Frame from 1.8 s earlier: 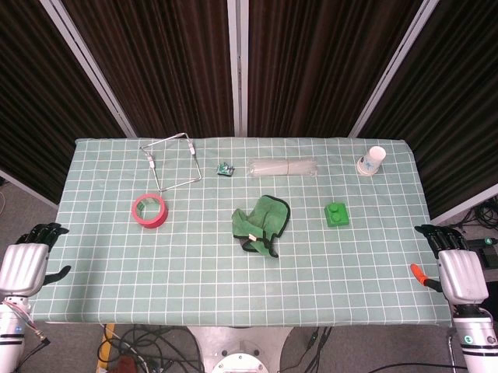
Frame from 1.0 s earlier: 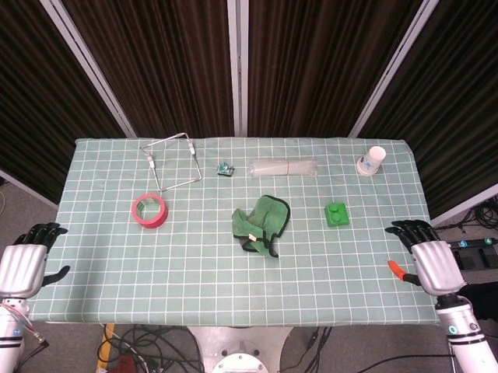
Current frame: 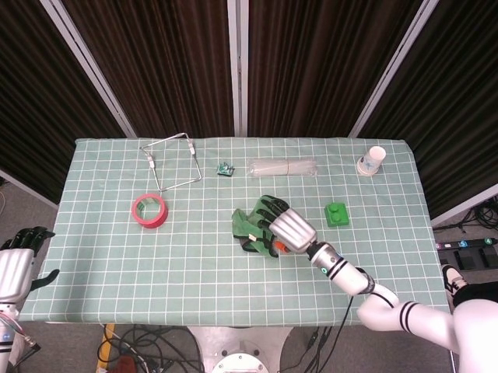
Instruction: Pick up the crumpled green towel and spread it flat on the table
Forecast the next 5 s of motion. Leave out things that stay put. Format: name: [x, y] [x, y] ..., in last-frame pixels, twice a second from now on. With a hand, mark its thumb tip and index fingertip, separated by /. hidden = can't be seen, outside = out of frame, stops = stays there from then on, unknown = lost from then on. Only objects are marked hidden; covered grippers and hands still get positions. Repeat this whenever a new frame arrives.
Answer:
green towel: [261, 225] [261, 225] [260, 225] [259, 224] [237, 213] [222, 206] [217, 204] [208, 205] [203, 207] [202, 208] [199, 209]
left robot hand: [58, 271]/[54, 235] [54, 272]/[50, 236] [51, 274]/[46, 237] [57, 268]/[52, 231] [90, 247]/[88, 211] [125, 233]/[125, 197] [153, 227]/[153, 194] [169, 216]/[161, 195] [183, 216]/[171, 197] [188, 219]/[175, 197] [188, 218]/[174, 197]
right robot hand: [275, 244]/[258, 225] [263, 246]/[243, 225] [251, 248]/[230, 228] [240, 241]/[226, 225] [231, 208]/[221, 196] [221, 186]/[212, 176] [209, 179]/[202, 169] [194, 187]/[183, 166] [183, 192]/[171, 165] [177, 195]/[164, 168] [176, 196]/[160, 169]

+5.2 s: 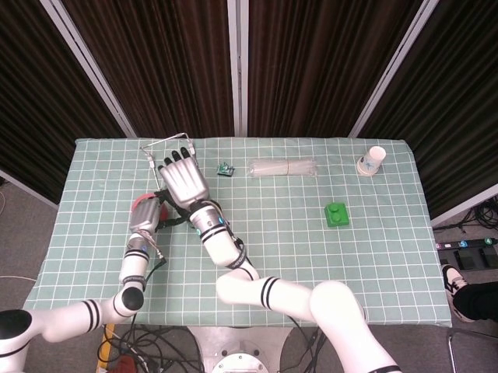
green towel: [198, 209] [198, 206] [202, 203] [205, 200] [210, 197] [214, 187] [208, 189] [213, 213] [223, 227] [227, 236] [229, 246]
left robot hand: [188, 217]/[174, 197] [180, 223]/[171, 199] [177, 215]/[170, 197] [172, 207]/[167, 198] [168, 200]/[166, 194] [160, 187]/[160, 174] [155, 191]/[155, 179] [174, 233]/[178, 210] [183, 257]/[191, 232] [190, 272]/[198, 246] [198, 290]/[207, 259]
right robot hand: [176, 196]/[160, 169] [185, 190]/[177, 174] [195, 190]/[190, 175] [201, 188]/[195, 174] [217, 184]/[211, 169] [244, 177]/[239, 159] [246, 189]/[238, 174] [257, 223]/[248, 210] [264, 238]/[258, 230] [265, 254]/[259, 246] [267, 273]/[261, 263]

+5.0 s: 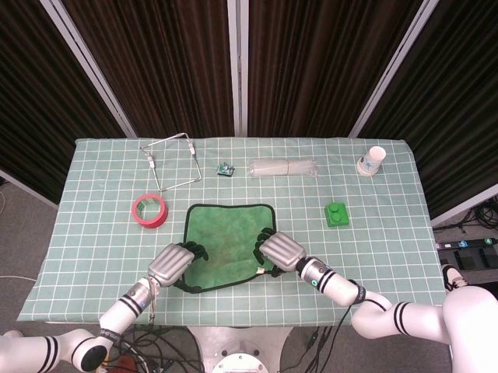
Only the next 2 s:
green towel: [229, 246] [232, 249] [237, 253] stops
left robot hand: [198, 290]/[207, 259] [190, 297]/[200, 265] [184, 292]/[196, 261] [174, 282]/[186, 252] [164, 269]/[173, 238]
right robot hand: [267, 272]/[261, 263] [269, 284]/[266, 275] [273, 301]/[261, 267] [283, 313]/[271, 278] [294, 299]/[281, 262]

